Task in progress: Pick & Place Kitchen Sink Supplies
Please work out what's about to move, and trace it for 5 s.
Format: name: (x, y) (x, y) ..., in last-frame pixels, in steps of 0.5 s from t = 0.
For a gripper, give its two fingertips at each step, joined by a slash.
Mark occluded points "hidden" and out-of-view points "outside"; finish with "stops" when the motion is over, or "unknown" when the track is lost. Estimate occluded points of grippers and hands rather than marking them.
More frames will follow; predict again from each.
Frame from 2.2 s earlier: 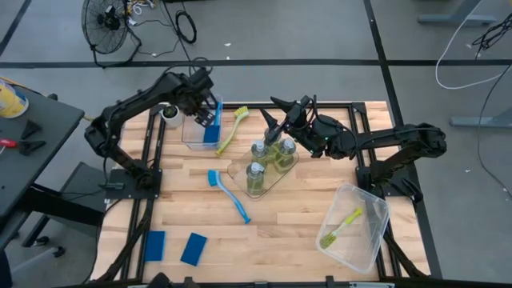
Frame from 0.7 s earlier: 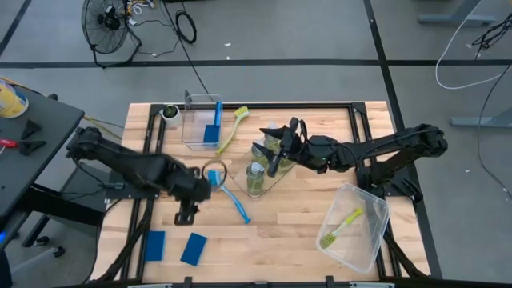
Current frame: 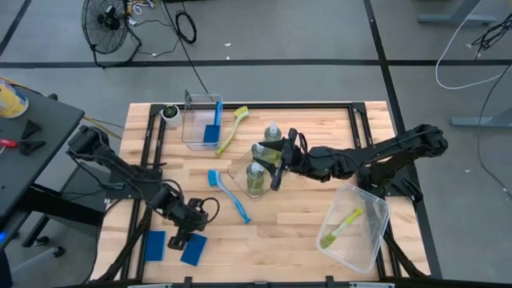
blue sponge: (194, 249) (193, 250) (193, 251) (193, 253) (192, 245) (191, 205) (195, 144) (197, 111) (199, 110) (200, 115) (199, 116)
robot's left gripper: (201, 230)/(195, 241) (200, 230)/(195, 241) (199, 237)/(194, 247) (198, 239)/(196, 243) (198, 243)/(198, 243) (196, 199)/(195, 199) (195, 137)/(195, 137) (197, 94)/(197, 95) (191, 92)/(194, 98) (194, 97)/(201, 111) (195, 145)/(198, 159)
robot's right gripper: (253, 157)/(259, 143) (253, 158)/(259, 144) (254, 158)/(259, 144) (254, 156)/(260, 143) (254, 155)/(260, 142) (254, 155)/(260, 141) (254, 154)/(260, 140) (254, 149)/(260, 136) (254, 143)/(261, 131) stops

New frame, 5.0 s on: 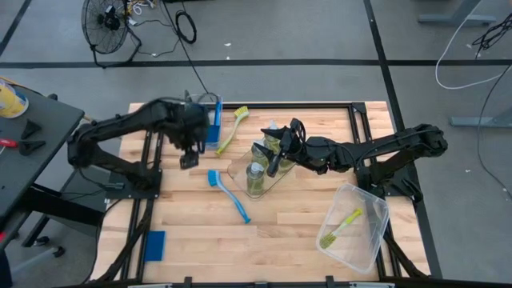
robot's left gripper: (195, 145)/(198, 159) (199, 169)/(197, 185) (189, 193)/(184, 209) (182, 212)/(173, 227) (180, 226)/(168, 237) (174, 239)/(159, 249) (170, 244)/(154, 250) (171, 247)/(155, 252) (166, 243)/(152, 247) stops
robot's right gripper: (254, 143)/(261, 130) (252, 149)/(258, 135) (252, 151)/(257, 137) (252, 152)/(257, 139) (252, 153)/(257, 139) stops

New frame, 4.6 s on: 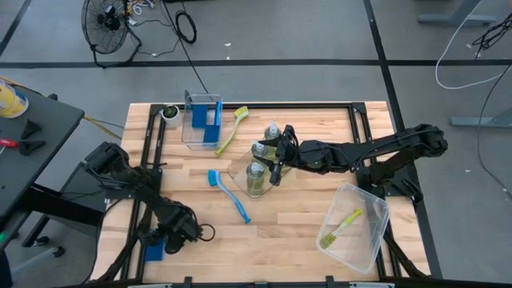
blue sponge: (155, 246) (155, 246) (158, 246) (166, 236) (177, 207) (190, 160) (200, 118) (203, 113) (204, 119) (205, 124) (206, 129)
robot's left gripper: (165, 243)/(152, 247) (163, 243)/(156, 245) (162, 244)/(162, 244) (173, 237)/(173, 237) (182, 205)/(182, 205) (191, 159)/(191, 159) (199, 118)/(199, 118) (196, 108)/(196, 108) (195, 108)/(195, 108) (196, 110)/(200, 111) (193, 111)/(205, 115)

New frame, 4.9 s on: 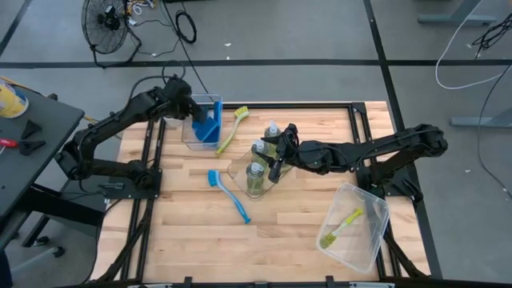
robot's left gripper: (191, 109)/(203, 113) (210, 123)/(216, 126) (230, 132)/(233, 134) (233, 171)/(233, 172) (220, 198)/(219, 201) (224, 199)/(216, 209) (215, 192)/(207, 203) (199, 191)/(194, 201) (218, 191)/(215, 201) (225, 187)/(220, 196) (226, 182)/(222, 190)
robot's right gripper: (255, 152)/(261, 139) (260, 152)/(265, 139) (270, 155)/(274, 143) (272, 159)/(276, 147) (272, 161)/(276, 149) (272, 161)/(276, 149) (272, 161)/(276, 149) (272, 161)/(276, 149) (272, 157)/(277, 145) stops

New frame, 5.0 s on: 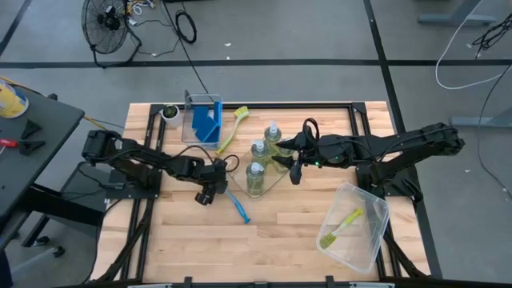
blue dish brush: (228, 194) (228, 199) (228, 204) (230, 203) (241, 185) (252, 166) (262, 151) (264, 153) (264, 155) (268, 155) (278, 157)
robot's left gripper: (226, 182)/(222, 190) (225, 187)/(223, 190) (222, 197)/(220, 200) (217, 197)/(214, 200) (224, 167)/(221, 171) (240, 142)/(237, 144) (259, 137)/(256, 139) (264, 139)/(261, 141) (264, 144)/(261, 146) (277, 150)/(274, 159) (272, 123)/(275, 139)
robot's right gripper: (272, 157)/(276, 145) (272, 157)/(276, 145) (272, 157)/(276, 145) (272, 159)/(276, 147) (269, 159)/(271, 146) (268, 160)/(268, 151) (269, 163)/(269, 155) (270, 169)/(269, 163) (270, 169)/(270, 166) (271, 170)/(270, 167) (285, 166)/(284, 162)

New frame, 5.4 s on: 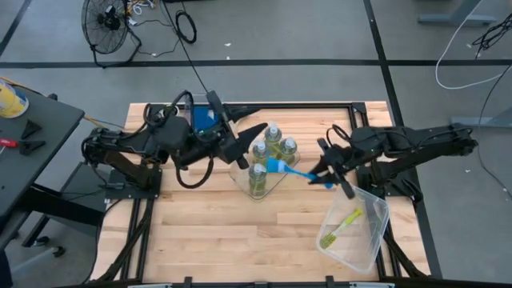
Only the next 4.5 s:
blue dish brush: (297, 173) (322, 214) (330, 221) (331, 235) (334, 237) (337, 240) stops
robot's left gripper: (261, 107)/(266, 122) (257, 101)/(263, 117) (255, 100)/(263, 115) (254, 99)/(262, 115) (254, 99)/(262, 115) (254, 99)/(262, 114) (238, 81)/(248, 96) (235, 72)/(243, 86) (222, 64)/(234, 76) (230, 73)/(241, 85)
robot's right gripper: (308, 183)/(306, 178) (337, 219)/(334, 215) (349, 221)/(346, 217) (348, 235)/(345, 231) (353, 239)/(348, 232) (352, 242)/(343, 229) (337, 231)/(328, 217) (320, 193)/(316, 177) (317, 141)/(319, 125) (314, 121)/(320, 108)

